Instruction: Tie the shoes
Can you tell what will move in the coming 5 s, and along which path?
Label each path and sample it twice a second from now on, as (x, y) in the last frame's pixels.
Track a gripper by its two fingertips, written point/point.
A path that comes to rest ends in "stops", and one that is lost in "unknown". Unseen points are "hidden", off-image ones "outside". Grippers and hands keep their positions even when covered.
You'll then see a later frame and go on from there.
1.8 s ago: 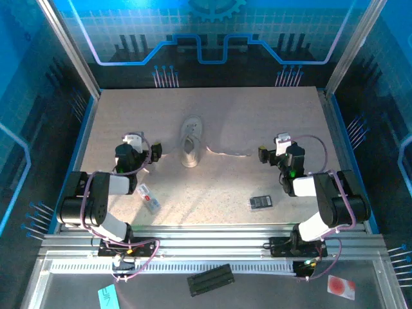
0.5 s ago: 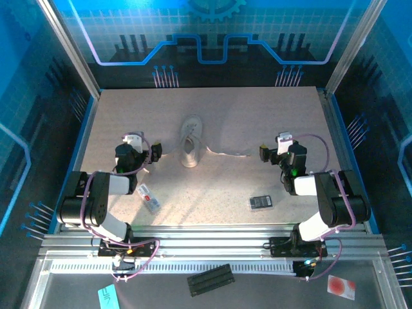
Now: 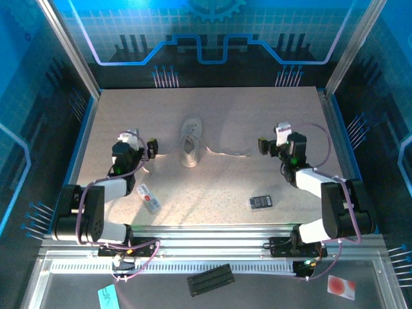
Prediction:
white sneaker with laces: (191, 141) (191, 141) (198, 142) (202, 148) (206, 154) (209, 159) (209, 159) (209, 159) (209, 159) (212, 159) (216, 159)
robot's left gripper: (131, 140)/(152, 140) (146, 126)/(159, 124) (182, 138)/(189, 136) (190, 154)/(200, 152) (156, 162)/(169, 156) (161, 175)/(171, 168) (165, 170)/(165, 170) (177, 149)/(177, 149) (192, 157)/(192, 157) (201, 159)/(201, 159) (204, 161)/(204, 161)
robot's right gripper: (263, 139)/(285, 135) (219, 123)/(235, 120) (205, 141)/(213, 141) (216, 158)/(225, 156) (240, 153)/(256, 155) (242, 160)/(258, 164) (252, 164)/(257, 165) (247, 156)/(258, 159) (239, 153)/(252, 156) (243, 160)/(258, 160) (248, 158)/(248, 158)

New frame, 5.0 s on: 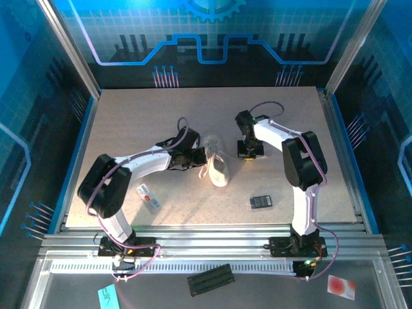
robot's left gripper: (204, 161)/(204, 161) (199, 114)/(199, 114) (225, 130)/(225, 130) (238, 143)/(238, 143) (225, 137)/(230, 140) (211, 142)/(216, 151) (214, 148)/(217, 155) (214, 141)/(214, 141) (216, 135)/(216, 135) (213, 133)/(213, 133) (212, 133)/(212, 133)
robot's right gripper: (248, 158)/(248, 158) (240, 134)/(240, 134) (235, 123)/(235, 123) (231, 122)/(231, 122) (231, 128)/(231, 128) (231, 128)/(231, 128) (232, 129)/(232, 129) (233, 131)/(233, 131) (227, 137)/(227, 137) (228, 139)/(228, 139) (222, 148)/(222, 148)

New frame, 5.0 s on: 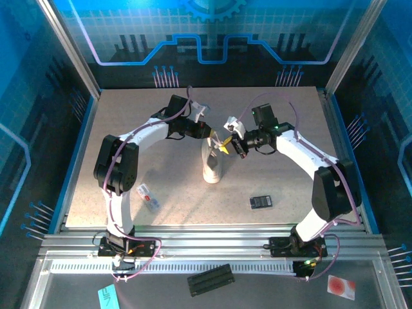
robot's left gripper: (212, 133)/(212, 133) (212, 133)/(212, 134) (211, 134)/(211, 134) (211, 132)/(211, 132) (207, 133)/(213, 135) (190, 125)/(195, 131) (204, 135)/(205, 144) (208, 134)/(209, 142) (209, 140)/(209, 140) (207, 141)/(207, 141) (202, 139)/(202, 139)
robot's right gripper: (222, 148)/(222, 148) (225, 148)/(225, 148) (229, 141)/(229, 141) (222, 143)/(222, 143) (215, 148)/(215, 148) (217, 144)/(217, 144) (217, 144)/(217, 144) (217, 145)/(217, 145) (223, 147)/(230, 139) (226, 162)/(233, 152) (232, 159)/(232, 159)

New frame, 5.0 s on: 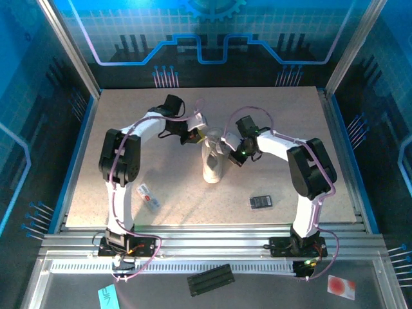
robot's left gripper: (203, 139)/(203, 139) (180, 135)/(180, 135) (155, 141)/(155, 141) (135, 160)/(136, 160) (131, 168)/(133, 169) (137, 159)/(146, 162) (177, 161)/(182, 169) (181, 162)/(186, 169) (182, 166)/(182, 166) (188, 146)/(188, 146) (175, 153)/(176, 153)
robot's right gripper: (232, 159)/(232, 159) (240, 154)/(240, 154) (250, 152)/(250, 152) (261, 160)/(261, 160) (258, 164)/(262, 163) (245, 151)/(253, 146) (234, 171)/(242, 161) (238, 170)/(243, 163) (244, 166)/(244, 166) (247, 158)/(247, 158) (252, 160)/(252, 160)

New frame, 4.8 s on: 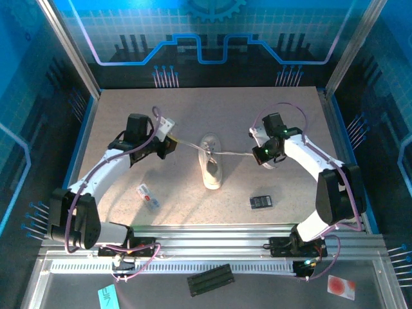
robot's left gripper: (178, 143)/(178, 143) (176, 158)/(180, 165) (188, 163)/(194, 171) (187, 168)/(189, 170) (191, 158)/(191, 158) (192, 141)/(192, 141) (186, 137)/(186, 137) (196, 141)/(196, 141) (197, 140)/(197, 140) (197, 141)/(197, 141) (191, 143)/(195, 148)
robot's right gripper: (257, 157)/(257, 157) (246, 163)/(246, 163) (246, 163)/(246, 163) (246, 162)/(246, 162) (248, 160)/(248, 160) (253, 158)/(253, 158) (255, 160)/(255, 160) (250, 161)/(254, 160) (215, 151)/(221, 144) (199, 147)/(201, 144) (199, 143)/(199, 143)

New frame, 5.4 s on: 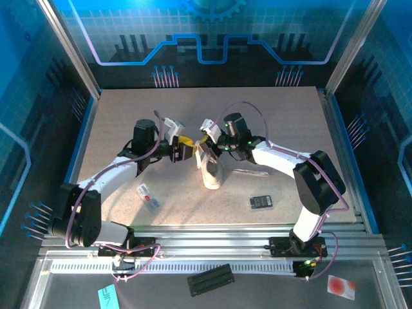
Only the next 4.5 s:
robot's left gripper: (192, 142)/(197, 148) (196, 146)/(199, 150) (197, 147)/(199, 150) (198, 145)/(198, 145) (203, 139)/(203, 139) (203, 141)/(203, 141) (204, 145)/(204, 145) (209, 155)/(209, 155) (208, 152)/(208, 152) (205, 147)/(205, 147)
robot's right gripper: (199, 144)/(199, 144) (200, 145)/(200, 145) (201, 145)/(201, 145) (217, 145)/(223, 138) (239, 171)/(249, 167) (241, 174)/(251, 169) (245, 158)/(245, 158) (187, 133)/(188, 131) (206, 134)/(214, 129) (207, 143)/(212, 136)

